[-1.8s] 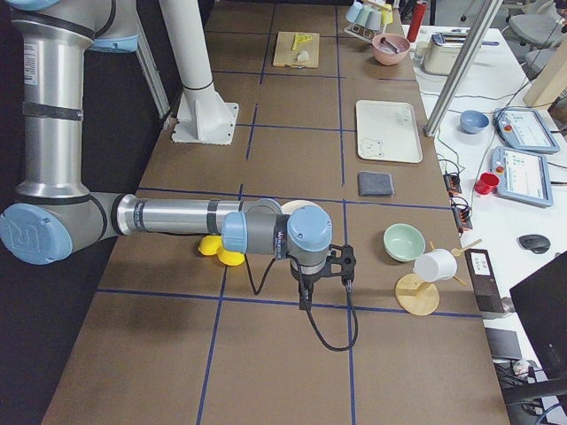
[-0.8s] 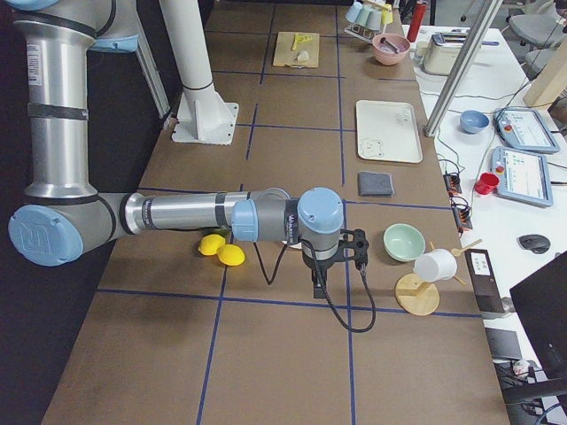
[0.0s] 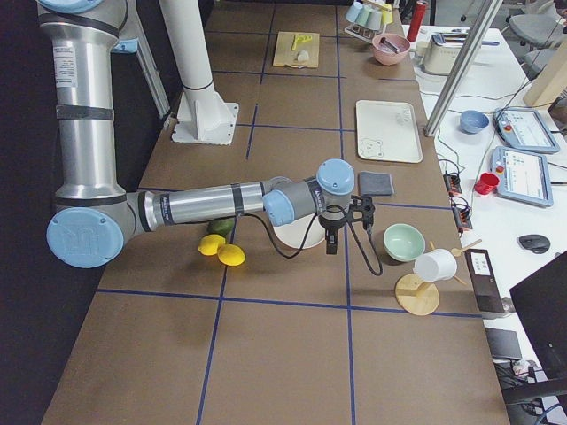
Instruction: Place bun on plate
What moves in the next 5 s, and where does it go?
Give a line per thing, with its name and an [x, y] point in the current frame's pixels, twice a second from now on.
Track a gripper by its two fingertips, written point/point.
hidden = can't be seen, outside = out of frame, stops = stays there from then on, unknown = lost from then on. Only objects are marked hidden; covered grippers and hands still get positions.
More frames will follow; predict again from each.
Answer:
round cream plate: [300, 224] [300, 224] [300, 224] [300, 224] [300, 223] [300, 222] [299, 221] [309, 180] [316, 140] [307, 128] [303, 123]
robot's right gripper: [330, 223]/[330, 250] [315, 233]/[315, 259] [309, 232]/[307, 256] [302, 236]/[300, 260] [298, 238]/[297, 261] [298, 242]/[297, 257] [298, 243]/[298, 245] [307, 207]/[307, 208] [314, 152]/[314, 153] [301, 135]/[301, 136] [298, 136]/[298, 138]

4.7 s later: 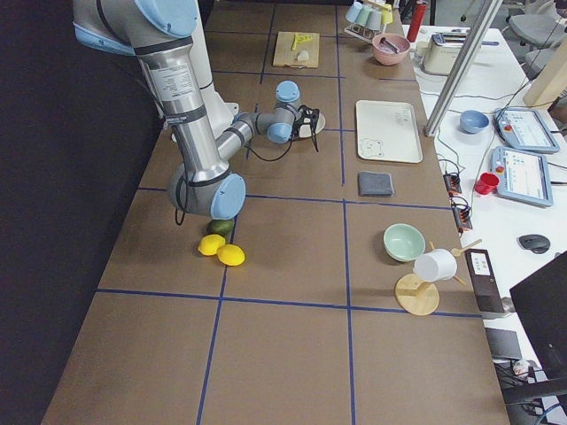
robot's left gripper: outside outside outside [309, 13]/[310, 21] [302, 39]/[303, 48] [301, 52]/[303, 61] [301, 53]/[302, 62] [301, 56]/[302, 62] [301, 57]/[302, 61] [300, 55]/[300, 58] [305, 62]/[306, 65]
robot's right gripper: [298, 136]/[298, 137] [302, 130]/[300, 137] [314, 120]/[309, 138] [319, 125]/[319, 142] [329, 146]/[333, 165] [332, 162]/[337, 184] [331, 166]/[336, 187] [332, 166]/[337, 188] [332, 166]/[337, 188] [333, 167]/[337, 189] [332, 189]/[337, 213]

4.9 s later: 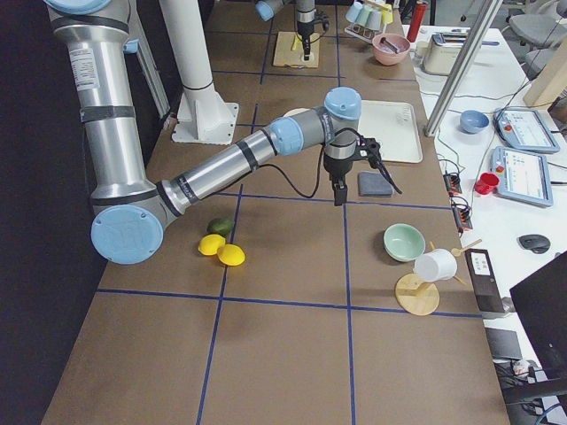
small white bun: [307, 57] [307, 79] [307, 101] [304, 116] [301, 120] stops
robot's left gripper: [305, 59]/[305, 62] [304, 79]/[304, 83] [305, 106]/[305, 109] [303, 119]/[303, 122] [300, 121]/[300, 125] [300, 121]/[300, 129] [303, 114]/[302, 125] [312, 83]/[311, 95] [323, 36]/[319, 48] outside/[323, 9] outside
robot's right gripper: [333, 181]/[338, 205] [326, 218]/[331, 245] [323, 240]/[329, 270] [323, 241]/[328, 271] [323, 240]/[328, 270] [325, 237]/[331, 267] [326, 236]/[332, 266] [323, 243]/[328, 273] [317, 254]/[321, 285] [310, 264]/[314, 295] [313, 264]/[317, 295]

